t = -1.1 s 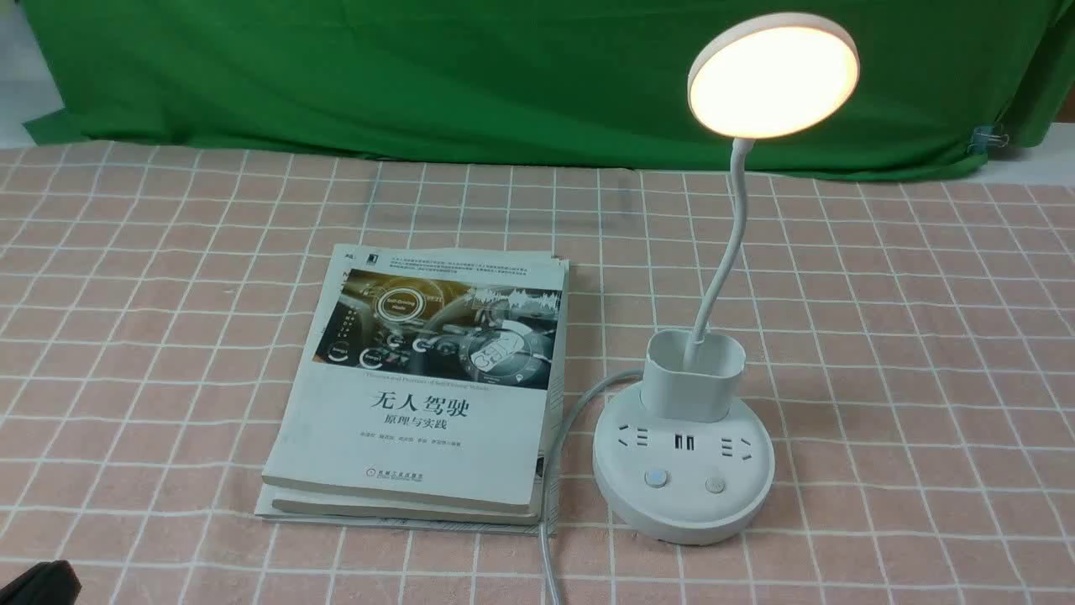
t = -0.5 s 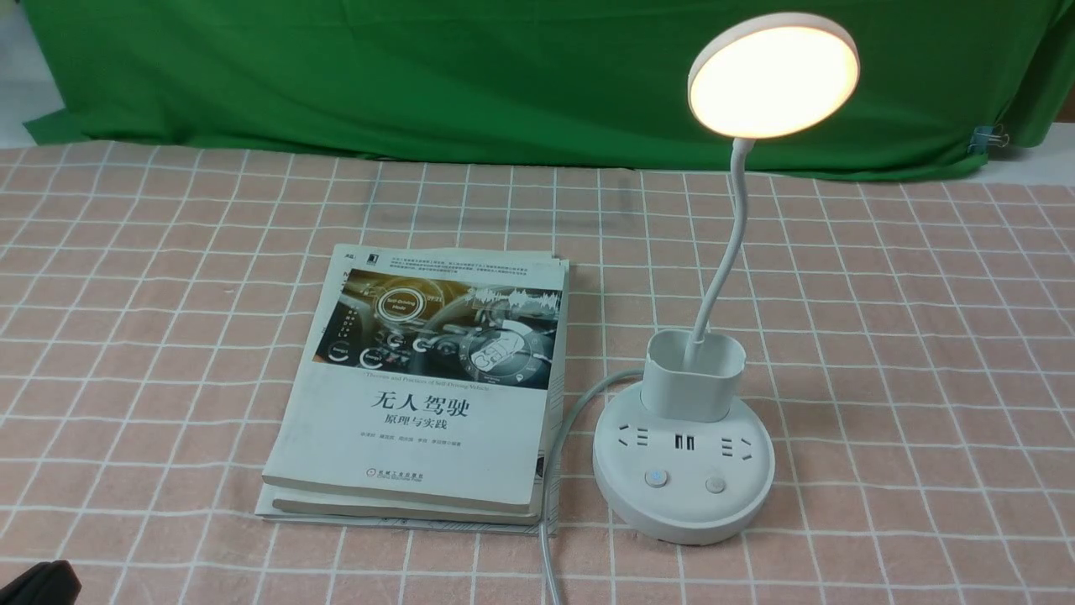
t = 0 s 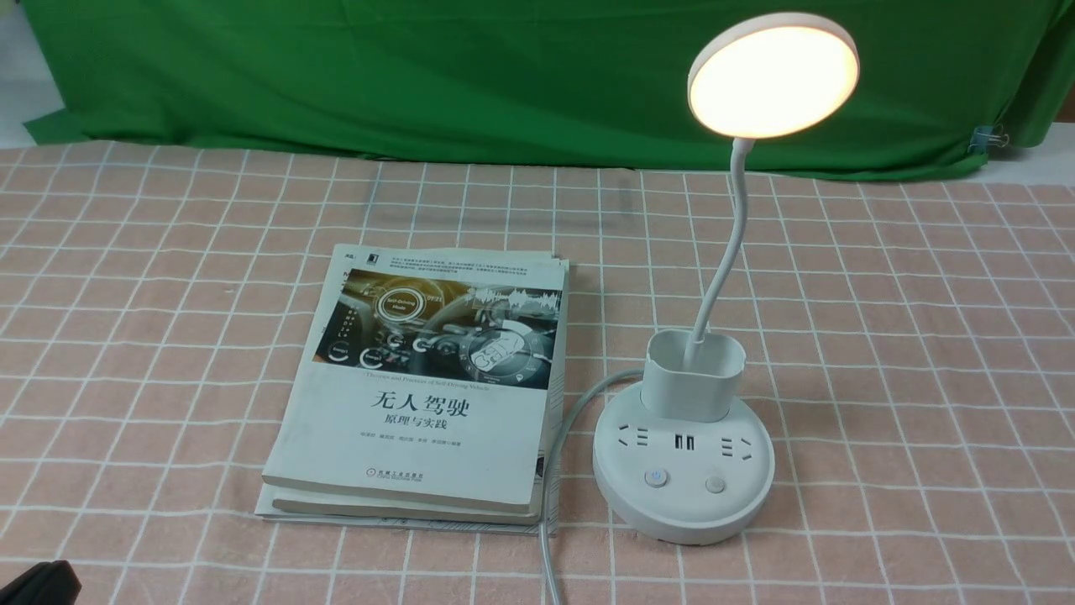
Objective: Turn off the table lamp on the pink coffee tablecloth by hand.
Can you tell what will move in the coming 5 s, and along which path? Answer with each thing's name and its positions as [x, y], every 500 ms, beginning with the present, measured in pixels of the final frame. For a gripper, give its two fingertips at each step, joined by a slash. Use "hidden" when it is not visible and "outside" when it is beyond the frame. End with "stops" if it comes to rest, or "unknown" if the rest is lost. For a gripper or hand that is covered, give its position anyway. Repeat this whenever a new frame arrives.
robot's right gripper: outside outside outside [1004, 463]/[1012, 464] [748, 453]/[754, 453] [713, 462]/[720, 462] [702, 459]/[708, 459] [703, 450]/[709, 450] [701, 469]/[708, 469] [706, 430]/[712, 430] [692, 474]/[698, 474]

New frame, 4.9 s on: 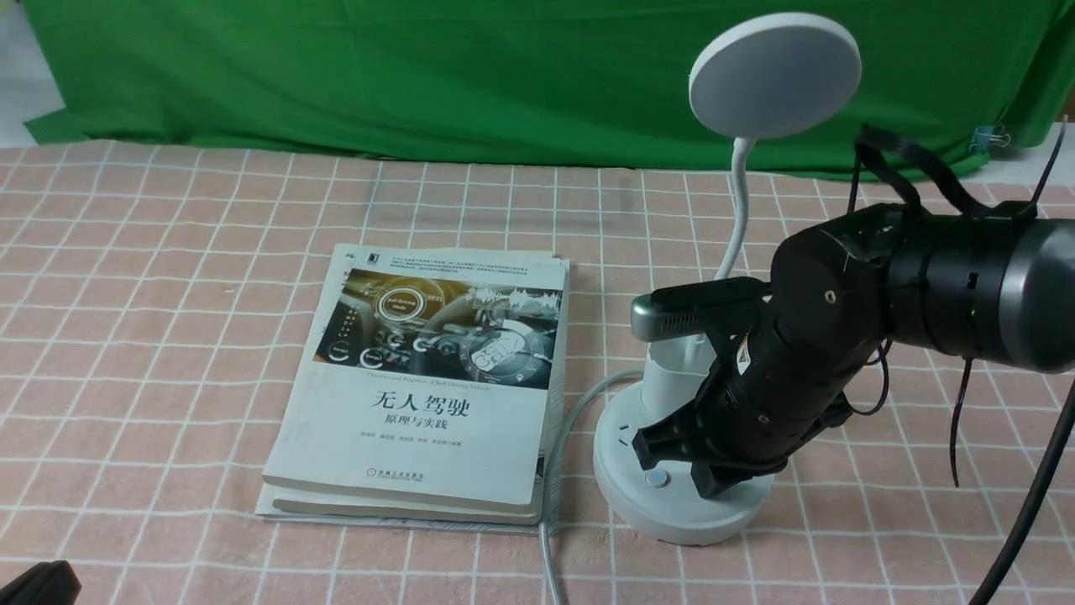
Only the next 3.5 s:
robot's right gripper: [692, 474]/[699, 474] [711, 428]/[718, 427] [849, 509]/[860, 507] [977, 432]/[983, 431] outside outside stops

